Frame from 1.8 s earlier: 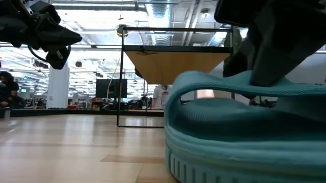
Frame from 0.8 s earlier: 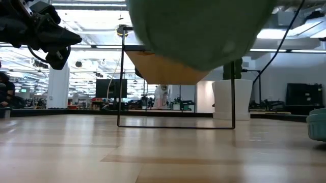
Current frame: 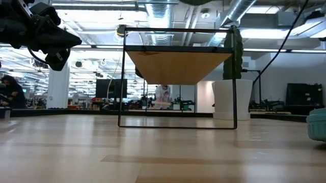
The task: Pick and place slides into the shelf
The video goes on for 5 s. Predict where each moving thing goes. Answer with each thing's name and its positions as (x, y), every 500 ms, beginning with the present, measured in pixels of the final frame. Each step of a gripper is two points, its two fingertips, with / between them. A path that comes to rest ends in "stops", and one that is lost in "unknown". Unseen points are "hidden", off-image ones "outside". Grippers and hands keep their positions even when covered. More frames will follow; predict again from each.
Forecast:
teal slide sandal: (196, 1) (163, 22) (168, 41) (170, 50) (170, 52) stops
robot's left gripper: (81, 41)/(81, 41) (81, 43)/(81, 43) (81, 43)/(81, 43) (81, 43)/(81, 43) (81, 43)/(81, 43) (81, 44)/(81, 44) (81, 44)/(81, 44) (80, 38)/(80, 38) (82, 13)/(82, 13) (76, 3)/(76, 3) outside
robot's right gripper: outside (157, 2)/(157, 2) (162, 27)/(162, 27) (165, 38)/(165, 39) (164, 41)/(164, 42) (162, 41)/(167, 45) (161, 29)/(170, 39) outside outside outside outside

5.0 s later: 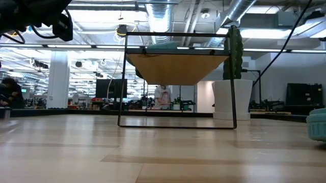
teal slide sandal: (320, 125) (320, 125) (315, 125) (298, 123) (298, 123) (298, 123) (298, 123) (299, 122) (301, 123) (304, 120) (311, 109)

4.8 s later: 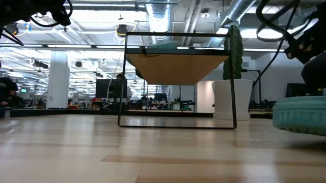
teal slide sandal: (308, 116) (316, 98) (319, 80) (301, 58) (286, 41) hidden hidden hidden hidden hidden hidden

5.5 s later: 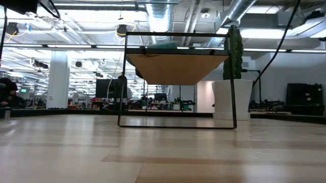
teal slide sandal: hidden hidden hidden (167, 13) (167, 20) (168, 29) (169, 33) stops
robot's left gripper: outside outside outside (129, 2)/(129, 4) (133, 19)/(133, 21) (137, 25)/(136, 26) (137, 36)/(136, 37) (137, 36)/(135, 42) (137, 37)/(135, 44) (136, 41)/(134, 48) (136, 42)/(133, 49)

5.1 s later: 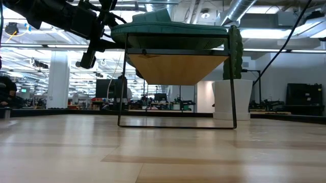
robot's left gripper: (136, 42)/(133, 49) (136, 42)/(134, 49) (138, 37)/(134, 49) (137, 40)/(132, 54) (135, 42)/(130, 55) (132, 44)/(127, 57) (129, 43)/(124, 56) (119, 12)/(118, 25) outside outside outside

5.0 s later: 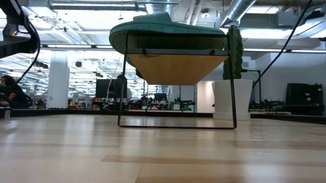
robot's right gripper: outside outside outside (154, 1)/(154, 1) (155, 17)/(155, 17) (159, 21)/(159, 21) (159, 24)/(159, 24) (159, 24)/(159, 24) (147, 7)/(147, 7) (147, 16)/(147, 16) (145, 39)/(145, 39)

